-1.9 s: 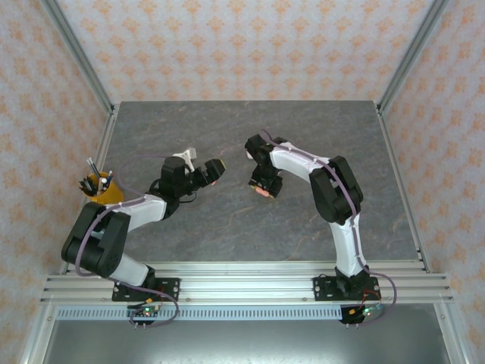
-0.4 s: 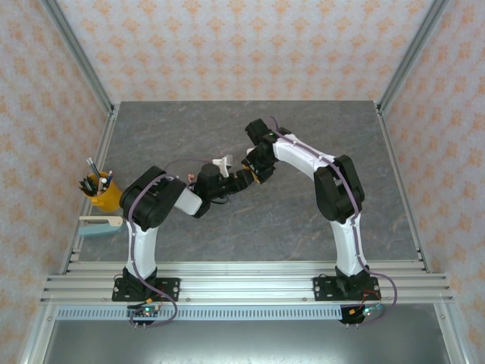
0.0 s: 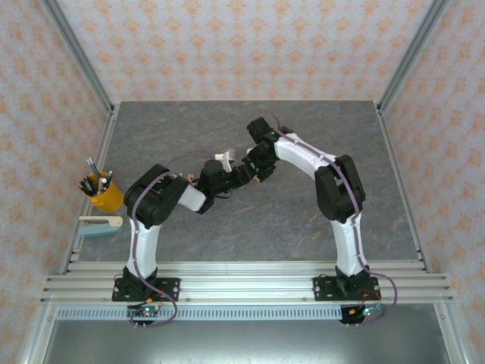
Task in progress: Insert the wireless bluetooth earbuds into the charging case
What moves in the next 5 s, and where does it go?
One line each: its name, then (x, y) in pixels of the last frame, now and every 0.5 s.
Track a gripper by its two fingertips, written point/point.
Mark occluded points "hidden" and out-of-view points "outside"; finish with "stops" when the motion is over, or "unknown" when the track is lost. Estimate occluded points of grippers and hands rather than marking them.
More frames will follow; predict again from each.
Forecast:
pink charging case: (252, 171) (251, 170) (244, 160) (233, 156) (230, 153) (228, 149) (228, 148) (227, 147) (226, 146) (229, 145) (230, 143)
robot's left gripper: (251, 172)/(257, 169) (251, 171)/(254, 169) (245, 163)/(248, 162) (229, 154)/(232, 154) (228, 158)/(230, 157) (224, 152)/(227, 152) (225, 149)/(227, 148) (225, 148)/(227, 148) (224, 148)/(226, 148) (225, 148)/(227, 147) (228, 142)/(230, 142)
robot's right gripper: (248, 168)/(257, 178) (248, 166)/(256, 176) (264, 135)/(276, 150) (244, 144)/(254, 152) (232, 151)/(241, 156) (248, 159)/(256, 165) (242, 146)/(249, 152) (232, 147)/(239, 152) (238, 150)/(244, 155) (248, 148)/(254, 153) (243, 145)/(247, 148)

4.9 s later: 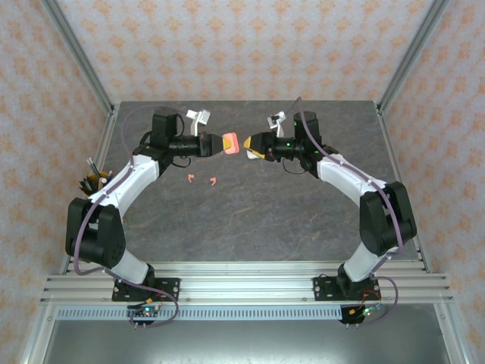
pink charging case: (230, 143) (231, 141) (231, 139) (231, 136) (235, 137) (242, 147) (241, 159) (239, 163) stops
robot's left gripper: (228, 144)/(229, 144) (229, 139)/(231, 139) (230, 139)/(231, 139) (229, 138)/(231, 138) (227, 139)/(235, 139) (226, 140)/(236, 142) (232, 157)/(236, 156) (233, 167)/(235, 165) (238, 168)/(238, 168) stops
robot's right gripper: (244, 145)/(248, 149) (237, 143)/(240, 145) (236, 144)/(238, 145) (236, 142)/(236, 143) (240, 147)/(240, 147) (253, 149)/(253, 149) (249, 162)/(249, 162) stops

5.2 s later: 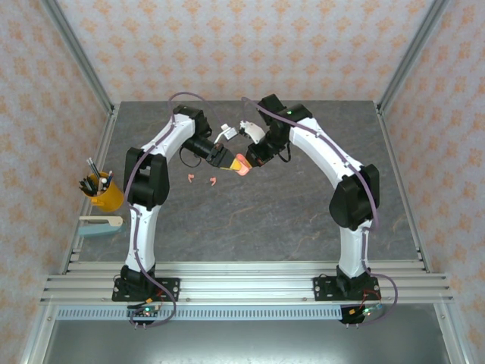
pink charging case: (242, 165) (232, 154) (226, 147) (243, 145) (267, 141) (277, 114) (237, 119) (209, 128) (186, 135) (178, 131) (168, 125)
robot's left gripper: (240, 170)/(240, 169) (230, 159)/(229, 159) (218, 150)/(218, 150) (251, 152)/(250, 153) (264, 146)/(263, 147) (275, 120)/(279, 122) (233, 117)/(239, 120) (191, 135)/(197, 137) (191, 140)/(196, 144) (179, 134)/(185, 137) (170, 128)/(176, 131)
robot's right gripper: (249, 164)/(250, 164) (264, 134)/(277, 131) (274, 133)/(288, 136) (278, 131)/(293, 136) (295, 130)/(310, 136) (296, 132)/(310, 138) (295, 145)/(308, 152) (270, 153)/(283, 159) (234, 145)/(247, 151) (203, 157)/(216, 162) (192, 169)/(206, 172)

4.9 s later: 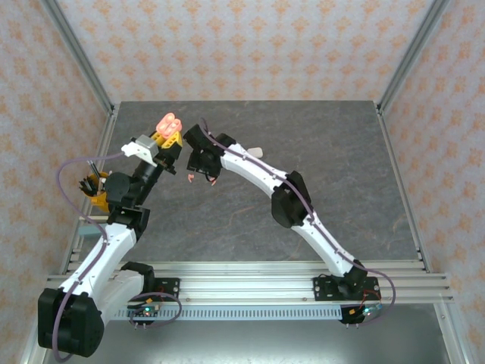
pink charging case: (169, 126) (164, 124) (162, 124) (159, 123) stops
robot's left gripper: (171, 129)/(177, 132) (166, 127)/(172, 130) (164, 127)/(170, 129) (161, 126)/(167, 129) stops
robot's right gripper: (194, 168)/(207, 172) (187, 166)/(201, 168) (184, 169)/(198, 169) (185, 173)/(199, 173) (188, 175)/(199, 175) (192, 176)/(200, 175) (203, 179)/(211, 178) (202, 178)/(212, 177) (200, 179)/(211, 179) (202, 178)/(211, 178) (204, 178)/(209, 178)

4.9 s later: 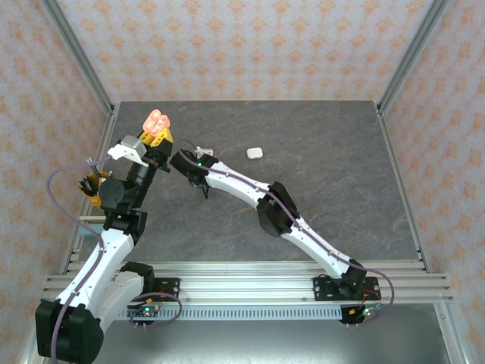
pink charging case: (155, 123) (157, 123) (159, 123) (162, 125) (182, 129) (213, 133) (226, 121) (227, 110) (229, 108) stops
robot's left gripper: (159, 126)/(165, 128) (161, 126)/(167, 128) (160, 125)/(166, 127) (164, 128)/(170, 130) (176, 134)/(181, 136) (213, 136)/(218, 139) (230, 124)/(236, 127) (227, 115)/(234, 117) (229, 113)/(235, 115) stops
robot's right gripper: (204, 178)/(210, 178) (207, 176)/(211, 176) (216, 160)/(220, 160) (232, 141)/(236, 142) (244, 120)/(248, 121) (243, 114)/(247, 116) (242, 109)/(246, 110) (241, 102)/(245, 103) (235, 102)/(239, 104) stops

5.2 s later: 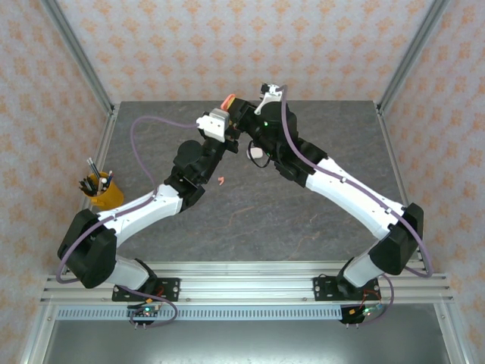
pink charging case: (230, 105) (232, 105) (232, 105) (233, 105) (233, 105) (230, 104) (230, 103) (236, 105) (241, 108) (244, 111) (246, 114)
robot's left gripper: (232, 110)/(238, 112) (234, 110)/(240, 112) (234, 109)/(240, 111) (234, 110)/(240, 112) (234, 110)/(240, 112) (233, 109)/(239, 111) (232, 108)/(238, 111) (237, 110)/(243, 113) (242, 113)/(247, 116) (245, 116)/(249, 120) (246, 118)/(251, 122)
robot's right gripper: (232, 102)/(235, 103) (234, 104)/(237, 105) (234, 103)/(237, 104) (232, 104)/(237, 105) (232, 104)/(237, 105) (232, 103)/(236, 104) (231, 102)/(234, 103) (234, 106)/(237, 107) (237, 108)/(239, 109) (238, 111)/(243, 112) (238, 113)/(246, 114)

